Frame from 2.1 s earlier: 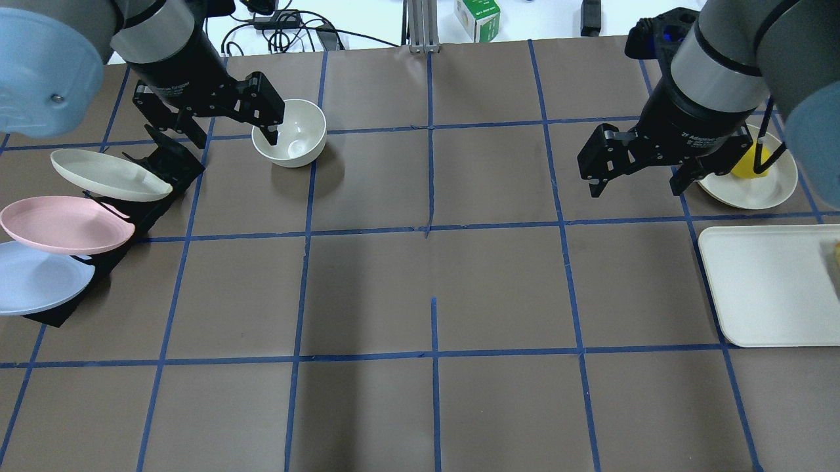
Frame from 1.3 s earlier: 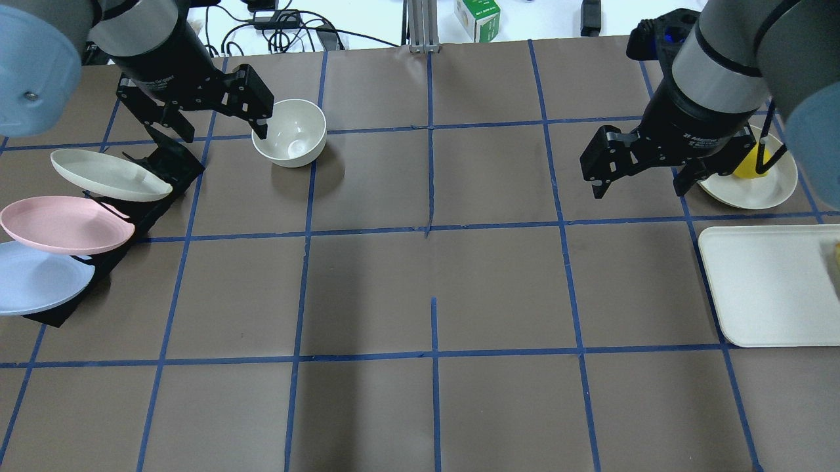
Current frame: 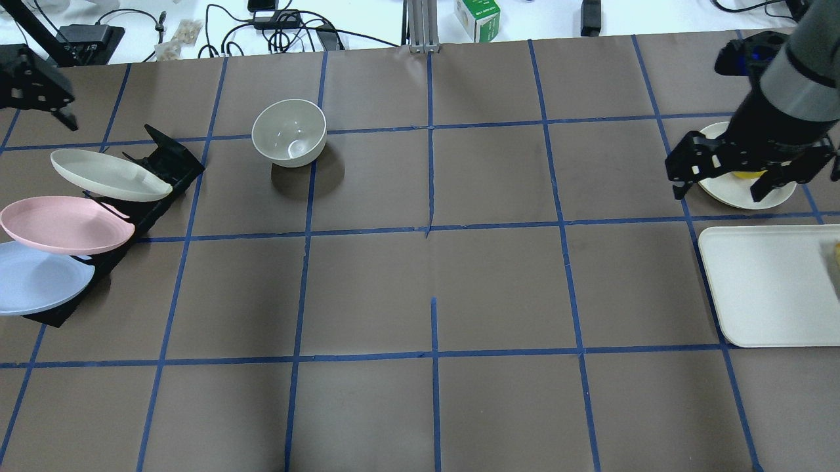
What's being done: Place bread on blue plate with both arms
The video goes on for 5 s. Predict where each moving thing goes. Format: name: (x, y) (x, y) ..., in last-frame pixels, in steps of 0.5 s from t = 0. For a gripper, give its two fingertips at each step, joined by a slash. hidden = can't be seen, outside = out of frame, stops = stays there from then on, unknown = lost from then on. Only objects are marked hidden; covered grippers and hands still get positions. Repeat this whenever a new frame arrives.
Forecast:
blue plate: (29, 278) (29, 278) (29, 278) (29, 278) (29, 278) (29, 278) (19, 272) (4, 263) (7, 250) (16, 234) (58, 214)
striped yellow bread: (839, 257) (839, 257) (839, 257) (839, 257) (839, 257) (839, 257) hidden hidden hidden hidden (692, 192)
robot's left gripper: outside/(69, 121) outside outside outside outside outside outside outside outside outside outside
robot's right gripper: (681, 195)/(753, 196) (807, 208)/outside outside outside outside outside outside outside outside (770, 198)/(777, 198) (686, 184)/(693, 185)

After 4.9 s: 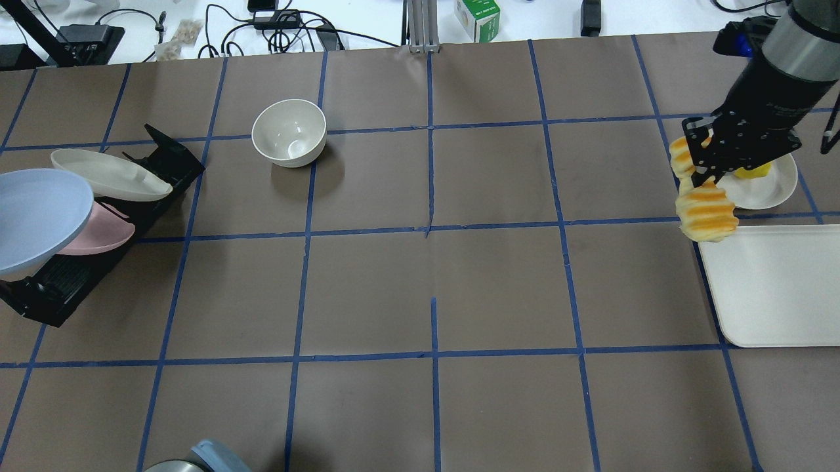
blue plate: (24, 222) (197, 182) (346, 189) (393, 213) (418, 228) (425, 226) stops
striped yellow bread: (701, 191) (657, 196) (639, 198) (628, 197) (603, 195) (546, 189) (503, 190) (461, 203) (436, 220) (424, 230) (420, 229)
robot's left gripper: outside (126, 190)/(126, 190) (285, 198)/(285, 198) (342, 223)/(342, 223) (367, 234)/(367, 234) (376, 231)/(377, 231) (356, 214)/(385, 206) (290, 179)/(340, 170) (252, 143)/(312, 134) (235, 151)/(298, 141) (224, 139)/(287, 130)
robot's right gripper: (698, 184)/(706, 185) (643, 190)/(651, 191) (636, 193)/(643, 194) (626, 192)/(633, 193) (600, 188)/(606, 189) (541, 181)/(547, 182) (497, 182)/(503, 182) (457, 194)/(462, 195) (434, 213)/(440, 214) (422, 225)/(427, 225) (406, 218)/(435, 221)

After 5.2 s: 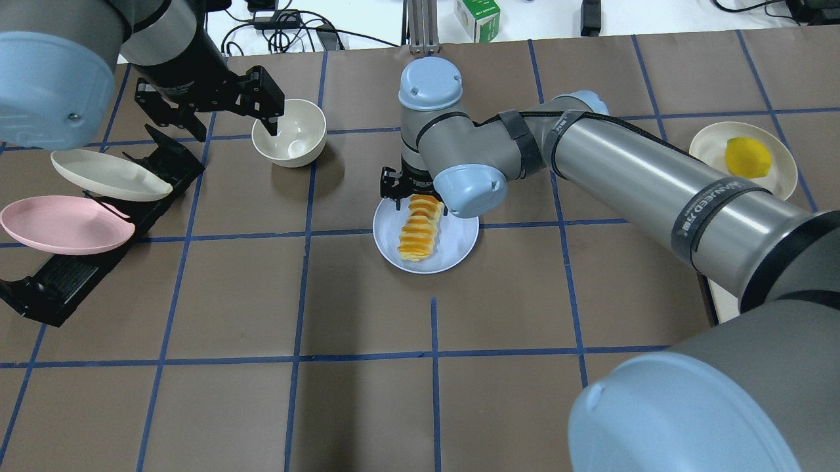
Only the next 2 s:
robot's right gripper: (404, 211)/(443, 215) (444, 169)/(494, 178) (540, 155)/(602, 160) (596, 176)/(671, 178) (596, 185)/(671, 187)

